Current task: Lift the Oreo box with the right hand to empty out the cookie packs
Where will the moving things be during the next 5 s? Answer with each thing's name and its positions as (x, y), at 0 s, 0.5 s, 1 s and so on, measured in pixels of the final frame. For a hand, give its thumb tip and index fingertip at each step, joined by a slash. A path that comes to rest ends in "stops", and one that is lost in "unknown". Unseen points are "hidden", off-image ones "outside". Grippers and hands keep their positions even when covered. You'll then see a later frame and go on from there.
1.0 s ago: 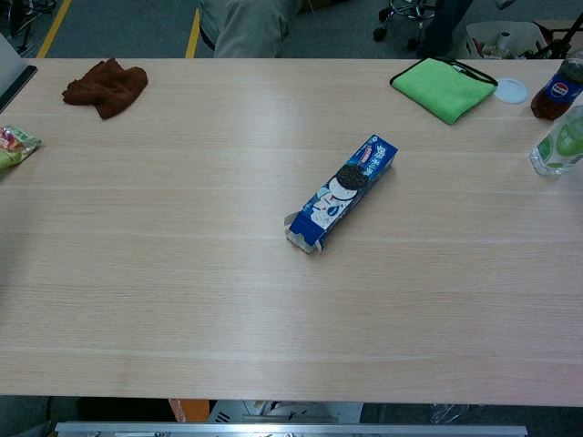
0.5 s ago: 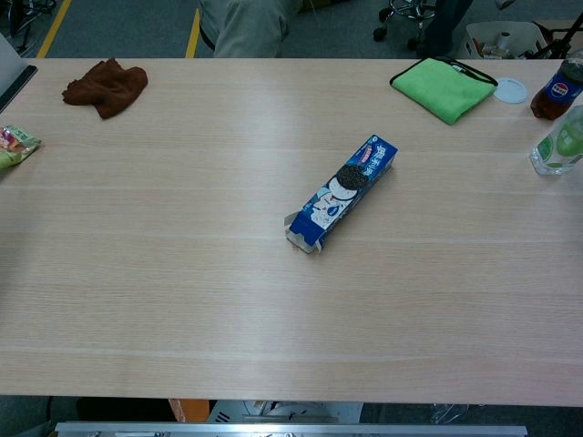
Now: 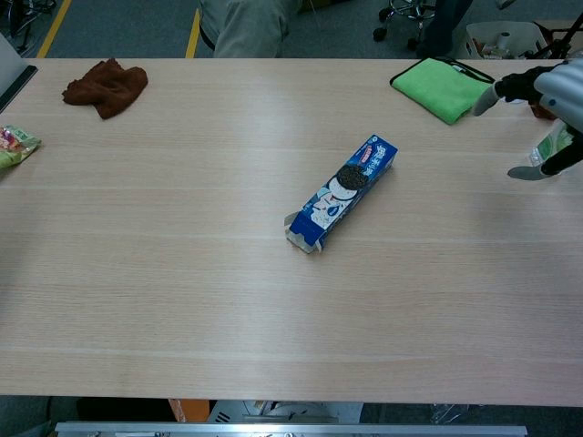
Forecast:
blue Oreo box: (342, 194) (342, 194) (342, 194) (342, 194) (338, 181) (340, 109) (347, 82) (358, 75) (350, 132) (329, 180) (328, 179)
five-fingered robot hand: (509, 173)/(475, 114) (411, 191)/(366, 145) (371, 205)/(329, 168) (360, 208)/(319, 175) (357, 191)/(323, 168) (356, 122)/(312, 97) (357, 95)/(309, 82) (372, 87)/(322, 76) (369, 141)/(324, 119) (349, 175)/(317, 145) (393, 137)/(358, 89)

